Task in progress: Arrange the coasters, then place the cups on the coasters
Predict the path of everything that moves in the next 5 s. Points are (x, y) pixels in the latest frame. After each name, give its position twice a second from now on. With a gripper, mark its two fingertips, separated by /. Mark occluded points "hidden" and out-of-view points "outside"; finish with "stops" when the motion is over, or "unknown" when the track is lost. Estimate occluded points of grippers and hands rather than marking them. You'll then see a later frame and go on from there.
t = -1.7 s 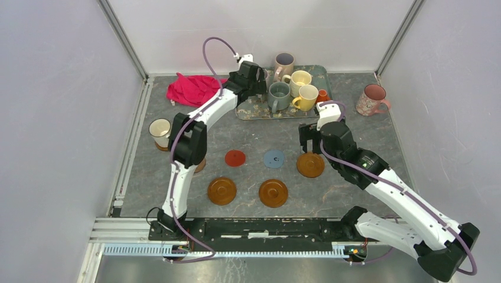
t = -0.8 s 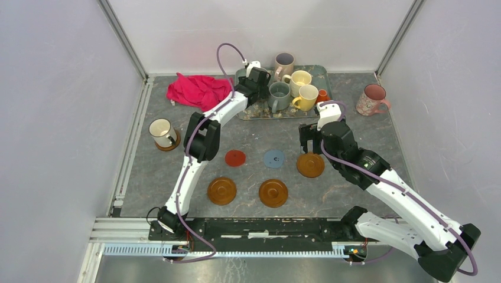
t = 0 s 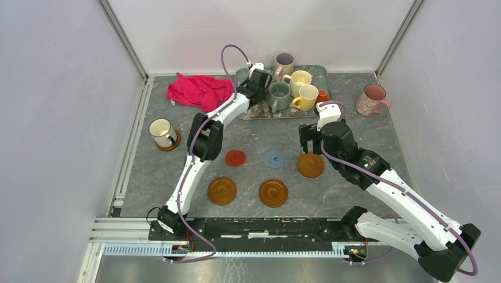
pale lilac mug: (259, 83) hidden hidden hidden hidden (197, 134) (196, 147) (194, 155) stops
robot's left gripper: (256, 95)/(261, 94) (253, 98)/(256, 98) (243, 108)/(247, 108) (235, 111)/(239, 111) (219, 121)/(224, 120) (199, 144)/(203, 142) (191, 159)/(195, 158) (188, 165)/(192, 163) (189, 166)/(193, 164) (189, 167)/(194, 164) (188, 167)/(199, 162)
robot's right gripper: (300, 138)/(325, 132) (300, 138)/(324, 132) (297, 142)/(320, 135) (295, 142)/(318, 135) (291, 145)/(313, 137) (287, 145)/(308, 137) (285, 147)/(306, 138) stops

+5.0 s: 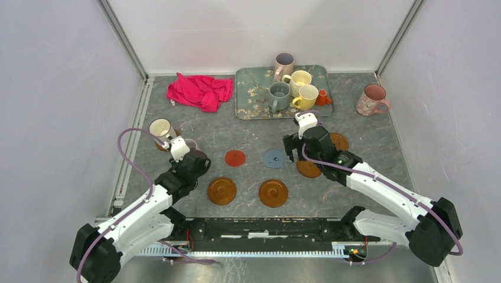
robot's left gripper: (188, 167)/(199, 162) (192, 166)/(194, 165) (193, 166)/(196, 165) (194, 169)/(197, 167) (195, 170)/(198, 169) (194, 173)/(201, 170) (198, 174)/(202, 172) (199, 172)/(203, 170) (198, 167)/(202, 166) stops

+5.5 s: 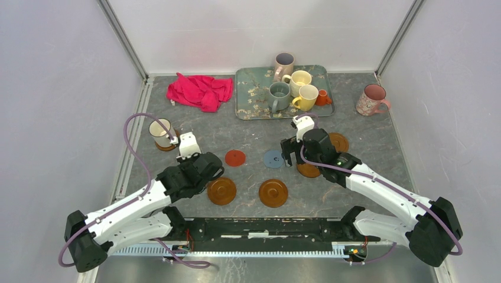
robot's left gripper: (195, 161)/(200, 160) (207, 157)/(211, 156) (201, 168)/(205, 167) (196, 167)/(200, 166) (200, 165)/(204, 163) (202, 168)/(206, 167) (202, 170)/(206, 168) (201, 179)/(206, 176) stops

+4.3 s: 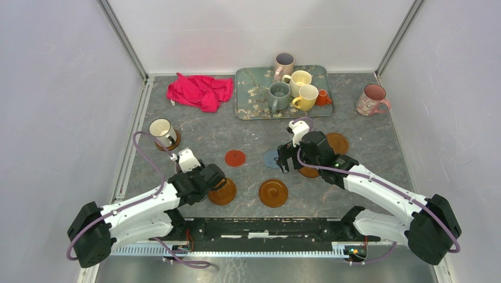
robot's left gripper: (197, 179)/(206, 174) (198, 180)/(207, 173) (199, 179)/(202, 176) (198, 173)/(202, 171) (198, 169)/(202, 167) (196, 166)/(200, 164) (198, 170)/(201, 168) (195, 171)/(203, 166) (190, 171)/(207, 161) (190, 155)/(212, 146) (209, 138)/(232, 139)
robot's right gripper: (277, 162)/(295, 152) (277, 163)/(295, 152) (277, 162)/(295, 152) (277, 162)/(295, 152) (278, 162)/(295, 152) (278, 163)/(295, 152) (278, 163)/(295, 152) (278, 163)/(295, 152) (278, 163)/(295, 153) (278, 153)/(297, 144) (274, 129)/(296, 124)

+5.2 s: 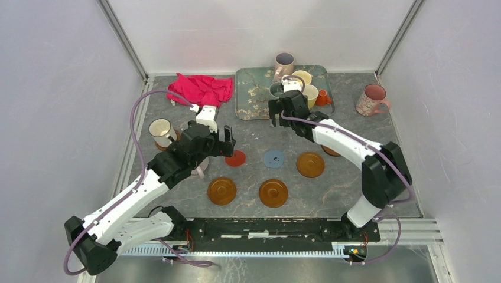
grey-green mug: (279, 96) hidden hidden hidden hidden (268, 95) (259, 110) (250, 131) (239, 155) (226, 173) (219, 183)
robot's left gripper: (211, 137)/(234, 141) (209, 137)/(232, 142) (207, 137)/(230, 142) (208, 137)/(231, 142) (208, 137)/(231, 142) (207, 137)/(230, 142) (201, 135)/(224, 136) (192, 132)/(216, 130) (187, 132)/(211, 129) (182, 133)/(206, 128) (181, 133)/(206, 128)
robot's right gripper: (274, 118)/(295, 115) (269, 109)/(289, 108) (265, 103)/(282, 104) (269, 104)/(283, 105) (273, 106)/(279, 106) (267, 108)/(271, 108) (262, 121)/(265, 120) (260, 145)/(263, 143) (248, 169)/(251, 166) (237, 187)/(240, 183) (231, 192)/(233, 188)

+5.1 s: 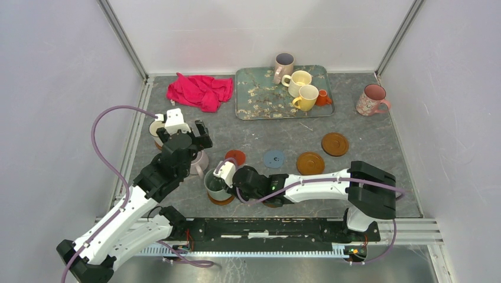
robot's right gripper: (231, 192)/(232, 189) (230, 193)/(232, 189) (232, 196)/(233, 192) (232, 196)/(233, 192) (231, 196)/(233, 192) (226, 197)/(232, 186) (224, 186)/(238, 167) (251, 126)/(272, 118) (266, 97)/(288, 95) (270, 75)/(286, 76) (272, 72)/(281, 73)

